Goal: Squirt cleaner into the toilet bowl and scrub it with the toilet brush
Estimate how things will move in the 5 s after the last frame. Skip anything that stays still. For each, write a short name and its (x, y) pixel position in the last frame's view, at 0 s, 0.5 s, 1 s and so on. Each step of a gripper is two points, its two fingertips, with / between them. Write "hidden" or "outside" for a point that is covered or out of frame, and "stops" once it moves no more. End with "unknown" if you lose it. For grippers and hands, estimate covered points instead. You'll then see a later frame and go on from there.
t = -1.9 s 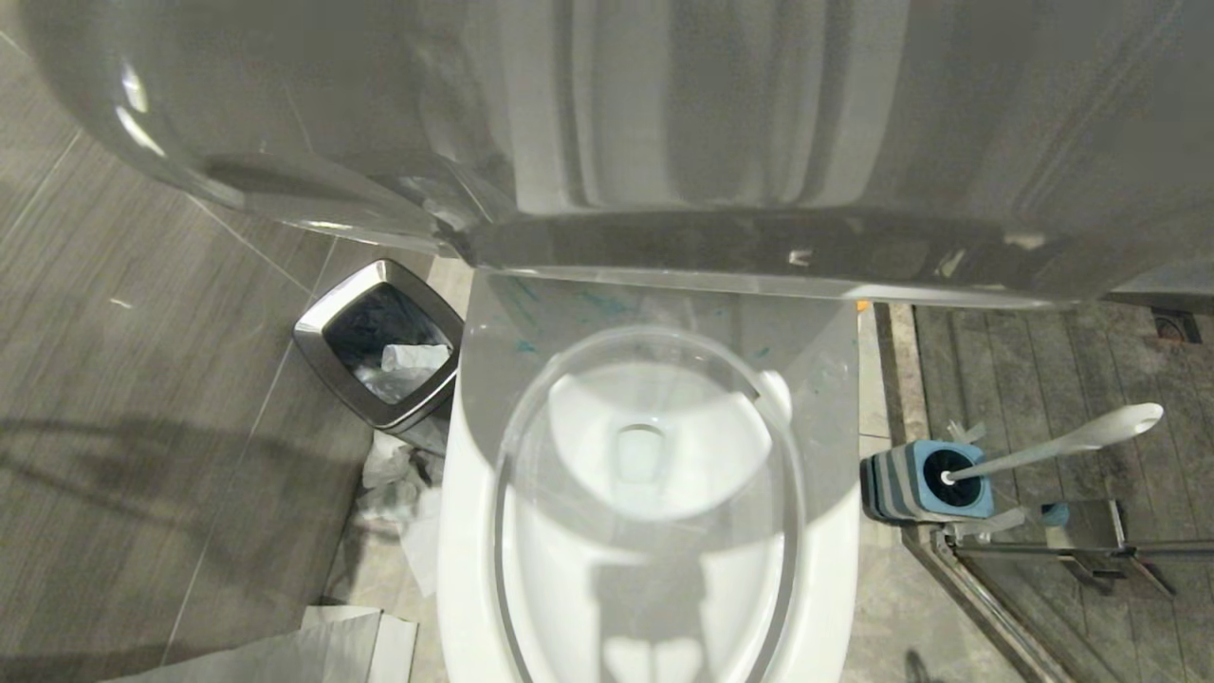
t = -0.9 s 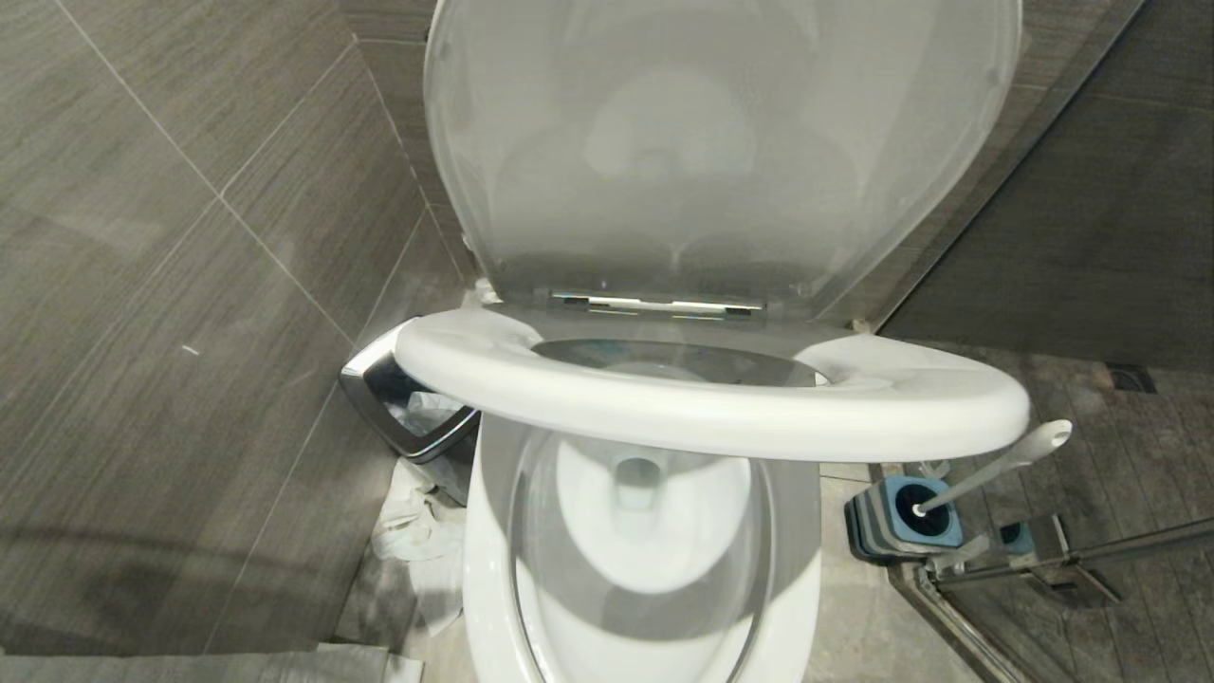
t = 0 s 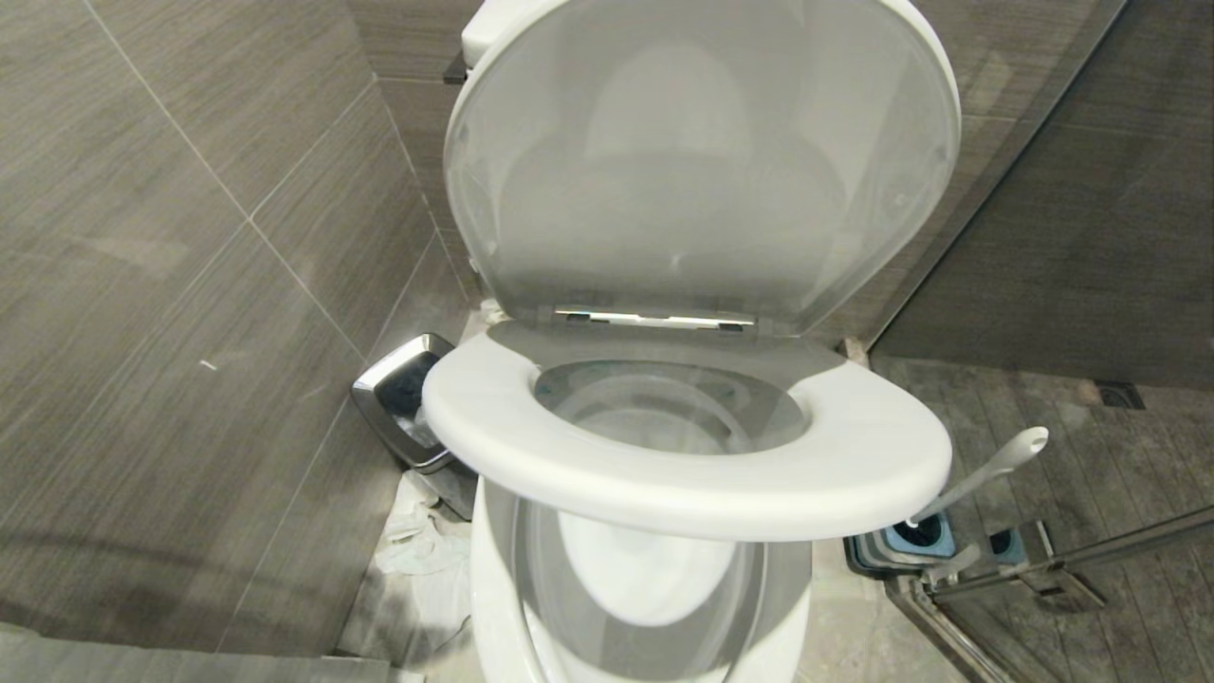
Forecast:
white toilet seat: (683, 427) (681, 450) (679, 473) (677, 492) (676, 505) (674, 519) (672, 530) (670, 536) (669, 540) stops
white toilet lid: (700, 152) (700, 167) (701, 183) (702, 202) (702, 221) (700, 242) (693, 368) (687, 427) (682, 453) (678, 473) (676, 490)
robot's left gripper: outside outside outside (345, 177)/(346, 174) (434, 54)/(435, 53) (480, 143)/(482, 143) (512, 314)/(514, 315) (440, 542)/(441, 543) (435, 515)/(437, 516) (391, 427)/(393, 428) (481, 396)/(483, 396)

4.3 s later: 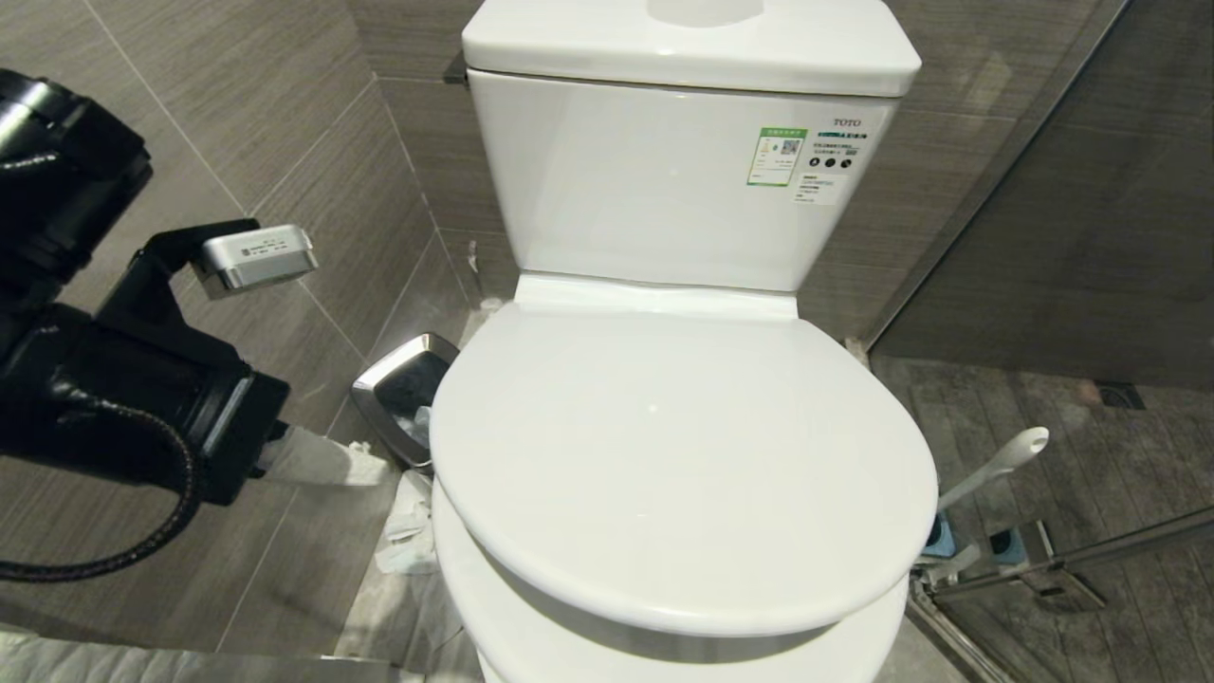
white toilet lid: (679, 471) (677, 480) (673, 507) (667, 522) (661, 531) (656, 533) stops
robot's left gripper: (378, 469)/(380, 470) (455, 380)/(457, 380) (509, 445)/(511, 446) (533, 481)/(535, 482) (555, 496)/(557, 496) (593, 520)/(595, 520) (619, 513)/(621, 513) (624, 515)/(626, 515) (622, 460)/(624, 460) (514, 417)/(517, 415) (306, 355)/(308, 355)

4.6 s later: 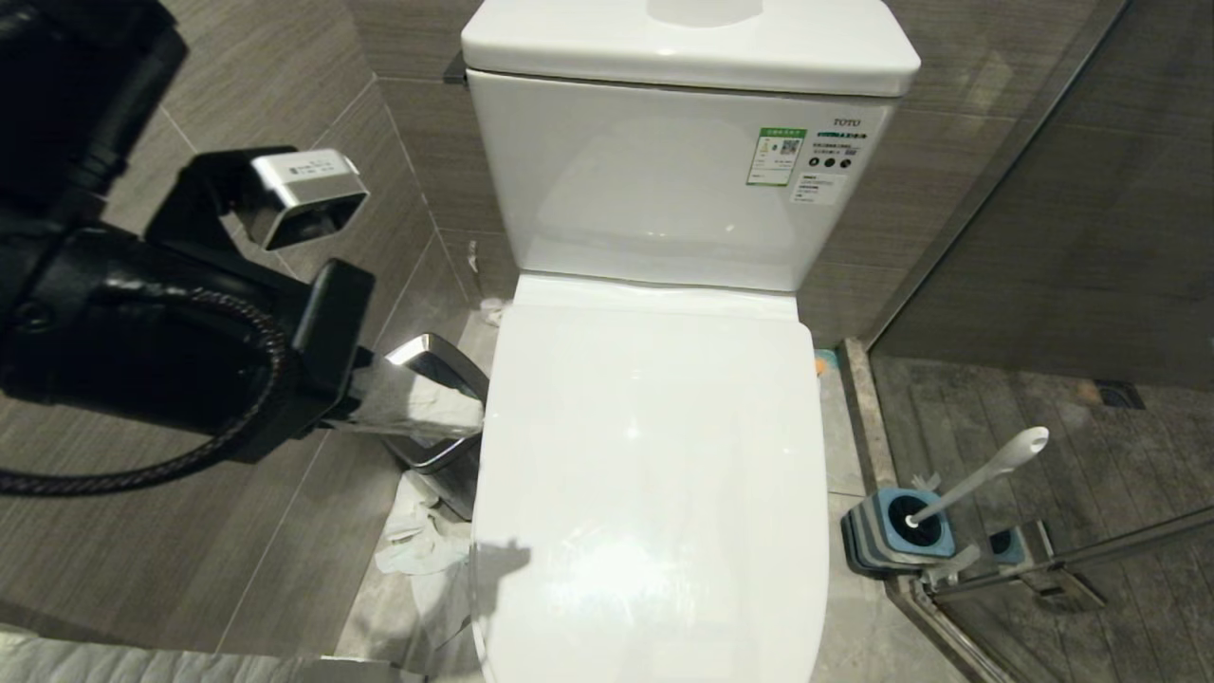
robot's left gripper: (472, 418)/(474, 417) (252, 307)/(254, 307) outside outside outside outside outside outside outside stops

